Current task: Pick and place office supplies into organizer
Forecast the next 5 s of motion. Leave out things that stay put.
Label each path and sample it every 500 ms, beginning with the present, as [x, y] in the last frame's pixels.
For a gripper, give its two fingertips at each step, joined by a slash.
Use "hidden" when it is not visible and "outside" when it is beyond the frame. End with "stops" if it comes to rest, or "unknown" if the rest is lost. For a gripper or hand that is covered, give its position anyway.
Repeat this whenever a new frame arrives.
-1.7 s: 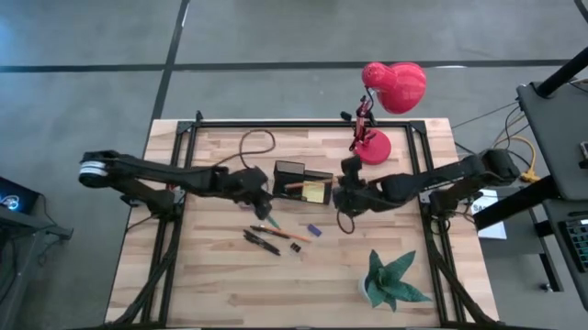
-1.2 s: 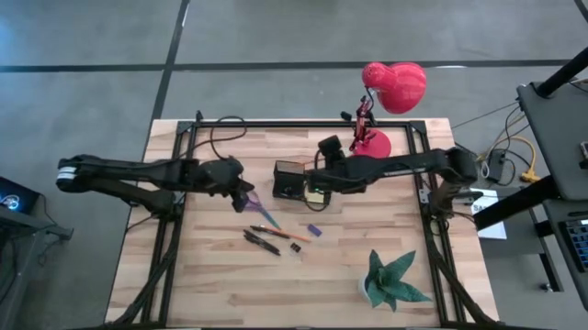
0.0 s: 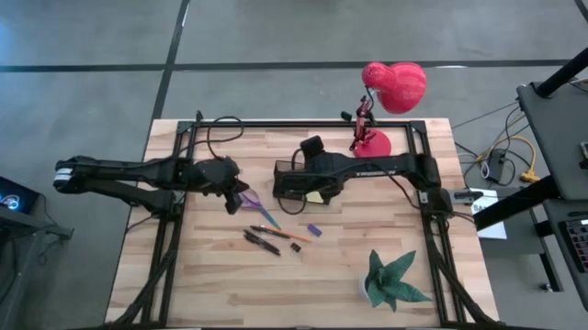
purple-handled scissors: [259, 209] [259, 209] [259, 209] [259, 209] [259, 208] [260, 207] [260, 206] [260, 204] [262, 204] [262, 190] [259, 160]
robot's left gripper: [248, 185]/[248, 185] [239, 192]/[239, 192] [247, 199]/[247, 199] [250, 194]/[249, 197] [255, 181]/[253, 189] [251, 197]/[247, 205] [252, 190]/[249, 197] [254, 188]/[250, 195] [252, 192]/[251, 195] [247, 180]/[246, 183] [240, 144]/[239, 146]
robot's right gripper: [320, 163]/[317, 158] [294, 208]/[296, 199] [303, 208]/[304, 197] [323, 210]/[326, 197] [323, 209]/[325, 196] [323, 208]/[326, 196] [327, 210]/[329, 197] [326, 210]/[328, 197] [327, 210]/[329, 197] [326, 209]/[329, 196] [326, 202]/[328, 189]

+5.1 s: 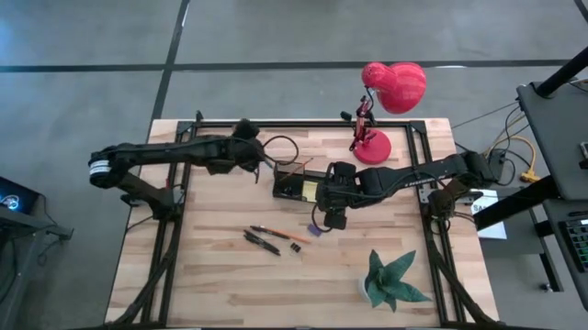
purple-handled scissors: [258, 154] [264, 146] [267, 146] [270, 148] [271, 150] [272, 154] [270, 162] [268, 167] stops
robot's left gripper: [242, 137]/[240, 140] [255, 127]/[253, 130] [261, 135]/[259, 137] [257, 132]/[255, 134] [263, 142]/[261, 143] [261, 146]/[258, 149] [260, 143]/[256, 147] [257, 152]/[256, 158] [241, 152]/[243, 157] [253, 156]/[253, 162] [253, 162]/[254, 168]

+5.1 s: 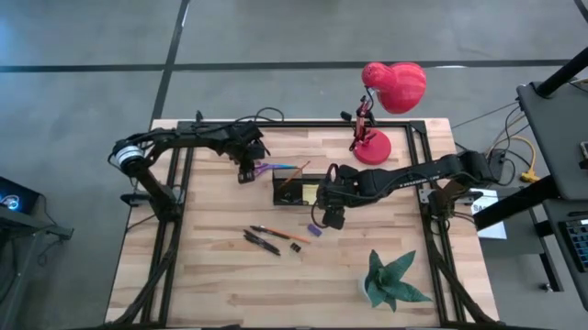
purple-handled scissors: [267, 168] [267, 168] [269, 169] [268, 163] [266, 157] [266, 154] [274, 160] [277, 171] stops
robot's left gripper: [253, 162]/[254, 168] [253, 167]/[254, 173] [255, 167]/[255, 169] [245, 142]/[245, 145] [243, 145]/[242, 147] [258, 143]/[256, 145] [267, 153]/[265, 155] [269, 156]/[265, 159] [267, 152]/[267, 152] [258, 156]/[258, 157] [244, 192]/[244, 193]
robot's right gripper: [328, 203]/[331, 192] [328, 203]/[331, 192] [328, 201]/[332, 189] [329, 195]/[333, 184] [330, 189]/[334, 178] [330, 189]/[334, 178] [333, 190]/[336, 178] [333, 190]/[337, 179] [336, 191]/[340, 180] [335, 217]/[335, 205] [323, 228]/[327, 217]

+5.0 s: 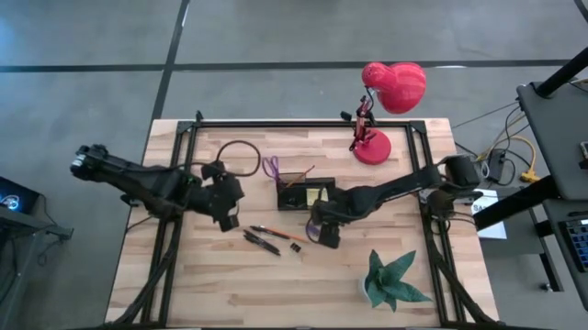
robot's left gripper: [244, 192]/[244, 193] [226, 190]/[226, 190] [220, 188]/[220, 189] [221, 190]/[221, 190] [222, 190]/[222, 190] stops
robot's right gripper: [323, 228]/[327, 217] [316, 234]/[322, 224] [313, 235]/[318, 225] [311, 236]/[316, 227] [312, 235]/[314, 230] [312, 233]/[312, 231] [290, 207]/[291, 206] [305, 228]/[305, 223] [307, 238]/[308, 227] [305, 237]/[306, 228] [306, 233]/[307, 230]

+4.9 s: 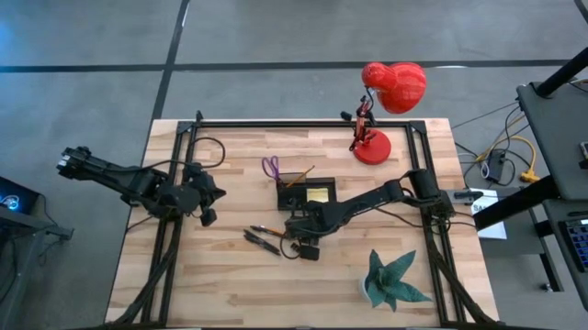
robot's right gripper: [306, 234]/[307, 230] [306, 232]/[306, 229] [295, 218]/[295, 215] [292, 200]/[292, 197] [287, 199]/[288, 196] [288, 202]/[290, 191] [300, 248]/[297, 236] [292, 253]/[293, 241] [295, 255]/[297, 243] stops

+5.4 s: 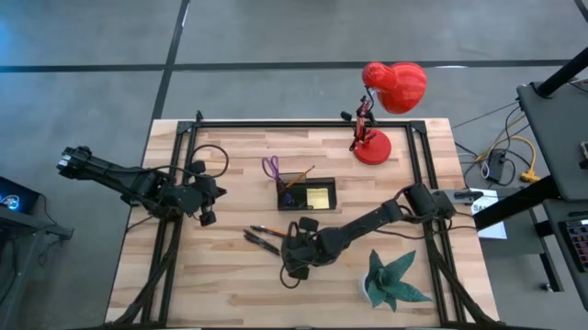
robot's left gripper: [226, 191]/[226, 191] [226, 191]/[226, 191] [226, 191]/[226, 191] [227, 191]/[227, 191] [229, 193]/[229, 193] [230, 193]/[230, 194] [230, 194]/[230, 195] [230, 197]/[230, 197] [230, 201]/[230, 201] [242, 206]/[242, 206] [255, 210]/[255, 210]
robot's right gripper: [292, 248]/[293, 243] [291, 238]/[291, 238] [294, 196]/[294, 196] [289, 198]/[289, 198] [289, 197]/[289, 197] [292, 195]/[295, 192] [287, 224]/[289, 215] [292, 239]/[292, 230] [307, 243]/[309, 238] [310, 247]/[310, 247] [310, 243]/[310, 243]

